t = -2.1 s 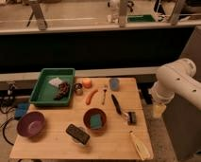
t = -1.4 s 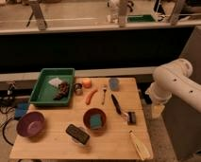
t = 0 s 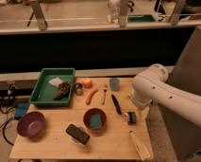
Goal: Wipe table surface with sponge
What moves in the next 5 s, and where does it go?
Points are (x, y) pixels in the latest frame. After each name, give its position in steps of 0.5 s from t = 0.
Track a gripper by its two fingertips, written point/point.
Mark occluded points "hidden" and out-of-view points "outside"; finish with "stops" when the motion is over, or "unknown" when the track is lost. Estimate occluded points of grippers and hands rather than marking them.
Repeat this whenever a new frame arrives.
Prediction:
robot's right gripper: (142, 119)/(126, 99) (134, 120)/(118, 101) (130, 120)/(113, 104) (127, 121)/(108, 106) (122, 122)/(103, 109) (119, 122)/(99, 110) (117, 122)/(97, 111) (116, 122)/(96, 112) (114, 122)/(94, 113) (114, 122)/(94, 113) (112, 120)/(92, 113)

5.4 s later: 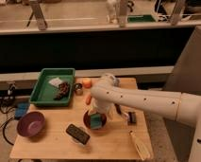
blue-green sponge: (96, 121) (96, 121) (96, 121) (96, 121) (96, 121) (96, 121) (97, 122) (98, 122) (100, 122) (101, 123) (102, 123)
robot's right gripper: (111, 119)/(89, 115) (106, 117)/(84, 118) (105, 118)/(83, 119) (102, 118)/(84, 120) (103, 118)/(85, 119) (104, 119)/(85, 120) (104, 119)/(85, 121) (103, 120)/(88, 121) (103, 120)/(88, 121) (99, 121)/(91, 121) (95, 121)/(94, 121)

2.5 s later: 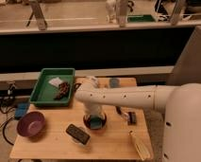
blue-green sponge: (96, 121) (97, 122) (98, 122) (100, 122) (101, 123) (102, 123) (104, 123) (105, 124) (106, 124) (108, 124) (109, 124)
robot's right gripper: (104, 119)/(85, 120) (104, 119)/(85, 121) (103, 120)/(88, 121) (103, 120)/(88, 121) (99, 121)/(91, 121) (95, 121)/(94, 121) (94, 122)/(93, 122) (93, 122)/(92, 122) (93, 120)/(92, 120) (98, 115)/(96, 115) (108, 121)/(107, 121)

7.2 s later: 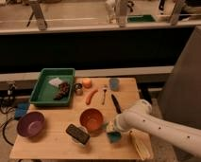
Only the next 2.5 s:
blue-green sponge: (112, 133) (114, 133) (116, 135) (114, 137) (110, 138) (107, 138)
robot's right gripper: (112, 131)/(111, 131) (112, 130)/(110, 130) (115, 134)/(114, 134) (115, 134)/(114, 134) (109, 132)/(108, 133) (105, 135)/(104, 135)

